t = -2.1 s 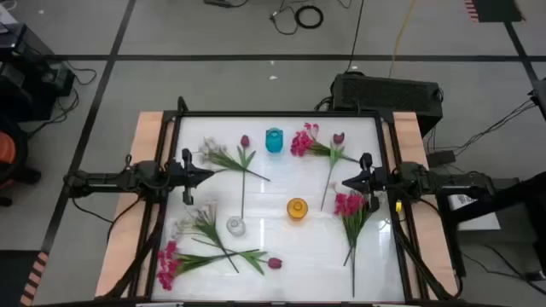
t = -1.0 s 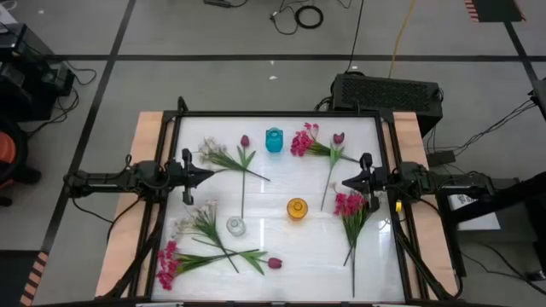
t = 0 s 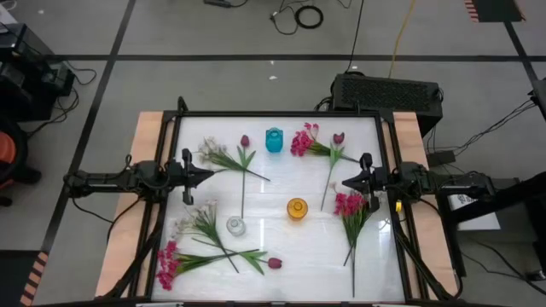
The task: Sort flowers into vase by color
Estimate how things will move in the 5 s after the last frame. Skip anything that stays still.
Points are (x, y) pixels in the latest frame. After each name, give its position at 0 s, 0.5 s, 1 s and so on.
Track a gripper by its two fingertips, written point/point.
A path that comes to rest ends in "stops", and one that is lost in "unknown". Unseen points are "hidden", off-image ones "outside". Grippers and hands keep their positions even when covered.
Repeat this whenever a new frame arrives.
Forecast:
robot's left gripper: (214, 174)/(214, 175) (214, 174)/(214, 175) (214, 173)/(214, 175) (214, 172)/(214, 173) (214, 174)/(214, 176) (204, 171)/(204, 171) (196, 148)/(196, 149) (229, 162)/(229, 163) (243, 160)/(243, 161) (243, 160)/(243, 161) (238, 163)/(239, 165)
robot's right gripper: (342, 183)/(342, 183) (342, 183)/(342, 183) (342, 183)/(342, 183) (342, 183)/(342, 183) (342, 183)/(342, 183) (342, 183)/(342, 183) (342, 182)/(342, 182) (342, 181)/(342, 181) (359, 159)/(359, 159) (328, 162)/(328, 162) (316, 170)/(316, 170)

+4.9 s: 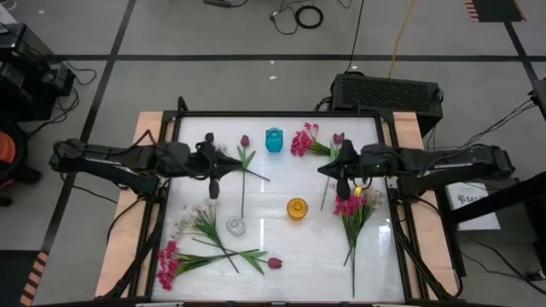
white flower bunch: (224, 159) (224, 159) (224, 159) (224, 159) (224, 159) (224, 159) (224, 159) (223, 159) (218, 160) (220, 168) (224, 177)
purple tulip: (244, 167) (244, 167) (244, 167) (244, 167) (244, 167) (244, 167) (244, 167) (242, 165) (241, 156) stops
robot's left gripper: (242, 162)/(242, 165) (229, 159)/(230, 161) (226, 162)/(227, 164) (217, 176)/(218, 177) (221, 165)/(223, 168) (229, 159)/(230, 172) (228, 154)/(229, 167) (228, 157)/(228, 165) (223, 158)/(223, 159) (229, 164)/(228, 165) (232, 173)/(232, 174)
robot's right gripper: (317, 170)/(317, 170) (314, 170)/(314, 170) (307, 169)/(307, 169) (303, 173)/(303, 173) (301, 174)/(301, 174) (301, 174)/(301, 174) (301, 174)/(301, 174) (302, 174)/(302, 174) (302, 174)/(302, 174) (293, 181)/(293, 181) (273, 191)/(275, 182)

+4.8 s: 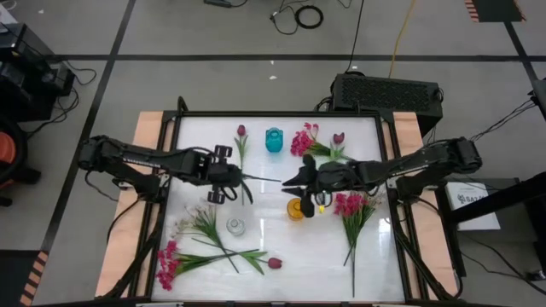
white flower bunch: (224, 177) (224, 177) (223, 177) (223, 177) (223, 177) (223, 174) (224, 169) (232, 159) (248, 138) (258, 142) (269, 146)
robot's left gripper: (231, 172)/(231, 173) (232, 173)/(232, 174) (231, 174)/(231, 175) (232, 175)/(232, 176) (232, 175)/(232, 176) (234, 169)/(234, 173) (231, 158)/(232, 171) (239, 165)/(244, 182) (265, 191)/(267, 213) (295, 185)/(299, 204) (314, 164)/(316, 179)
robot's right gripper: (281, 190)/(281, 185) (268, 189)/(270, 179) (266, 189)/(268, 180) (269, 187)/(272, 175) (271, 183)/(271, 182) (271, 183)/(271, 183) (273, 181)/(273, 181) (281, 170)/(281, 170) (304, 153)/(304, 153) (320, 159)/(320, 159) (323, 172)/(323, 172)

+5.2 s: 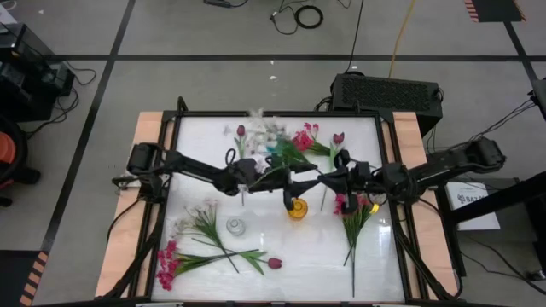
white flower bunch: (273, 148) (263, 153) (265, 148) (274, 139) (276, 124) (287, 137) (298, 150) (309, 163) stops
robot's left gripper: (317, 166)/(319, 181) (317, 174)/(316, 191) (316, 172)/(316, 180) (315, 174)/(315, 175) (288, 161)/(288, 162) (286, 185)/(286, 186) (286, 188)/(286, 189) (286, 188)/(286, 189) (286, 187)/(286, 191) (280, 183)/(280, 194) (284, 179)/(284, 191)
robot's right gripper: (317, 177)/(317, 177) (312, 179)/(312, 179) (314, 177)/(314, 177) (313, 180)/(313, 177) (314, 176)/(314, 166) (290, 182)/(292, 170) (290, 183)/(291, 170) (290, 180)/(291, 172) (290, 176)/(290, 176) (297, 174)/(297, 174) (299, 176)/(299, 176)

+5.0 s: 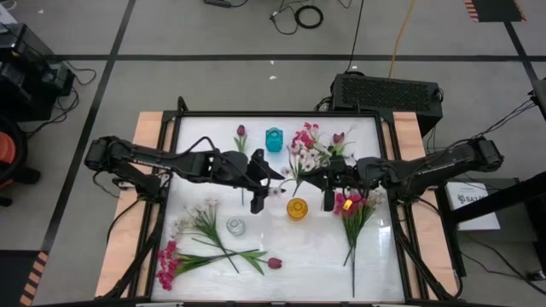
white flower bunch: (311, 159) (309, 162) (310, 162) (310, 163) (311, 164) (307, 165) (305, 165) (304, 164) (303, 163) (301, 155) (292, 127)
robot's left gripper: (284, 179)/(284, 191) (292, 176)/(294, 188) (301, 170)/(303, 182) (293, 170)/(295, 182) (295, 176)/(295, 188) (300, 179)/(300, 192) (305, 178)/(305, 190) (306, 180)/(306, 187) (305, 180)/(305, 181) (300, 175)/(300, 175) (292, 141)/(292, 141)
robot's right gripper: (299, 176)/(299, 176) (295, 178)/(295, 178) (296, 177)/(296, 177) (295, 179)/(296, 179) (295, 186)/(295, 186) (296, 187)/(296, 186) (295, 186)/(295, 186) (295, 186)/(295, 186) (296, 185)/(296, 177) (308, 181)/(311, 167) (309, 180)/(312, 167)

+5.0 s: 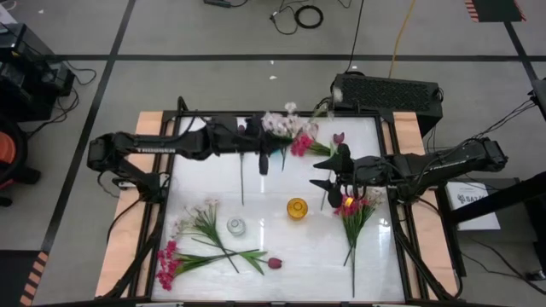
white flower bunch: (292, 127) (280, 96) (275, 84) (273, 82) (274, 84) (278, 91) (278, 95) (279, 105) stops
robot's left gripper: (292, 141)/(292, 141) (279, 101)/(279, 102) (279, 97)/(279, 98) (277, 93)/(277, 94) (276, 95)/(276, 96) (279, 102)/(279, 102) (277, 107)/(279, 110) (269, 113)/(275, 122) (251, 118)/(259, 131) (245, 151)/(252, 164) (233, 161)/(242, 175)

